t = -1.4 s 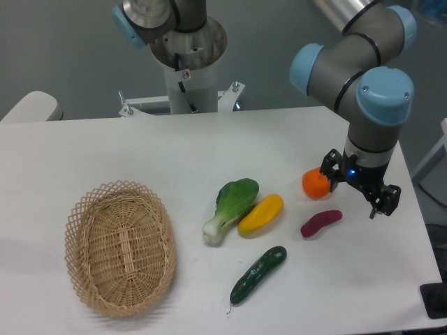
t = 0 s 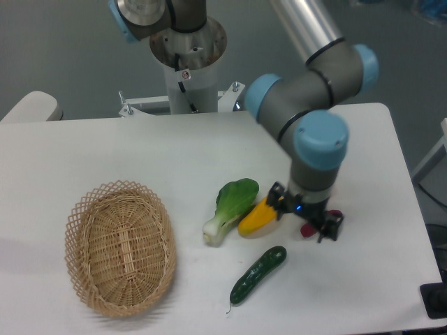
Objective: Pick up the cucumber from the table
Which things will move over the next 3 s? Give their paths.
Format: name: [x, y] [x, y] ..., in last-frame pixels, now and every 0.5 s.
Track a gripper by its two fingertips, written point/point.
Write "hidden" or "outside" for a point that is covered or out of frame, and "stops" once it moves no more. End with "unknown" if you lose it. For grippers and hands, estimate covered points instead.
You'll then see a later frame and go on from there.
dark green cucumber: [258, 274] [258, 274] [258, 274] [259, 274] [261, 273] [287, 251] [326, 214]
gripper: [321, 235]/[283, 215] [280, 264]/[243, 249] [273, 275]/[238, 259] [264, 277]/[241, 264] [261, 275]/[253, 270] [285, 258]/[276, 253] [329, 214]/[321, 209]

